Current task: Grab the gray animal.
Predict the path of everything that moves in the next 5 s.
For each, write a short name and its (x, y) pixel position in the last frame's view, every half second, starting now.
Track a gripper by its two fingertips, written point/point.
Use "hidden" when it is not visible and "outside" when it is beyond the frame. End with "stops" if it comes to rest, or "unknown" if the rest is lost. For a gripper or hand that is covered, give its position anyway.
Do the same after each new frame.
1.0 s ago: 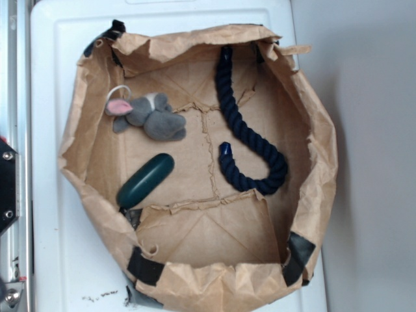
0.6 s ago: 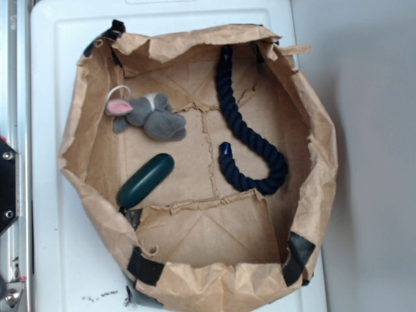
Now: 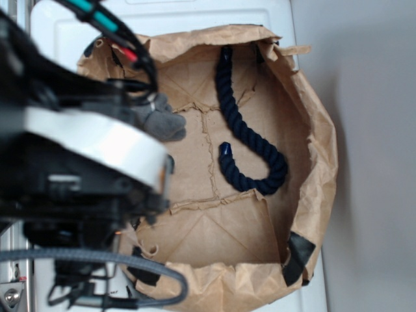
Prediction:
gray plush bunny: (149, 118) hidden hidden hidden (149, 119) (152, 122) (159, 126) (164, 131) (174, 138) hidden hidden
dark green plastic pickle: (146, 180) hidden hidden hidden (146, 180) (152, 179) (179, 174) (183, 176) (187, 180) stops
black robot gripper: (107, 133)/(98, 192) (163, 114)/(150, 172) (164, 114)/(151, 172) (165, 97)/(151, 151) (159, 97)/(145, 145) (150, 115)/(137, 160) (166, 117)/(159, 162) (167, 126)/(164, 150) (176, 133)/(172, 155) (183, 128)/(179, 158) (185, 118)/(176, 164)

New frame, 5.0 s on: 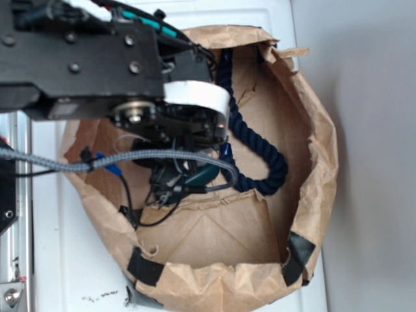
dark green plastic pickle: (188, 182) (187, 190) (187, 192) (185, 191) (185, 191) (185, 191) (185, 191) (185, 191) (186, 191) (191, 191) (204, 192)
black robot gripper: (185, 118)/(176, 164) (192, 123)/(183, 169) (192, 127)/(182, 173) (178, 121)/(165, 166) (175, 116)/(160, 161) (171, 113)/(154, 159) (170, 116)/(152, 161) (176, 126)/(159, 171) (182, 138)/(168, 182) (198, 138)/(185, 182) (202, 138)/(191, 184)

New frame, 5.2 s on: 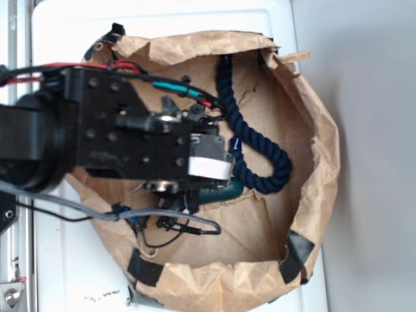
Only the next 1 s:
dark green plastic pickle: (209, 192) (228, 221) hidden
black robot gripper: (204, 138)/(193, 185) (195, 139)/(184, 185) (177, 138)/(165, 185)

